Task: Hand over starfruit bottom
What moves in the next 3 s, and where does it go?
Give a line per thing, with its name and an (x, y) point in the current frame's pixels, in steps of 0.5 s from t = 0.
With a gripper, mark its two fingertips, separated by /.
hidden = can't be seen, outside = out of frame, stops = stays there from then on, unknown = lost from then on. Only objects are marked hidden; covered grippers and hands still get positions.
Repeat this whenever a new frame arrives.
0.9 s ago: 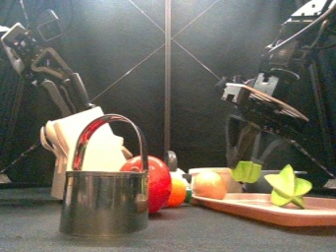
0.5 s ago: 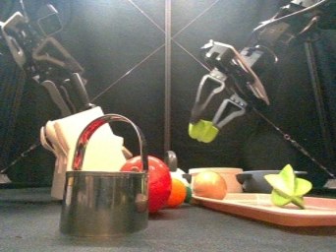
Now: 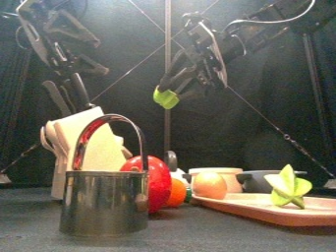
green starfruit bottom piece: (166, 98) (153, 99) (151, 95) (149, 92) (149, 92) (149, 94) (149, 97)
left gripper: (99, 43)/(108, 72) (129, 43)/(124, 79) (140, 61)/(133, 97) (148, 72)/(140, 108) (150, 74)/(144, 107) (148, 78)/(143, 105) (147, 81)/(142, 102)
right gripper: (159, 90)/(175, 98) (149, 94)/(162, 98) (147, 90)/(159, 94) (145, 87)/(158, 91) (144, 87)/(157, 91) (144, 89)/(157, 93) (144, 91)/(157, 95)

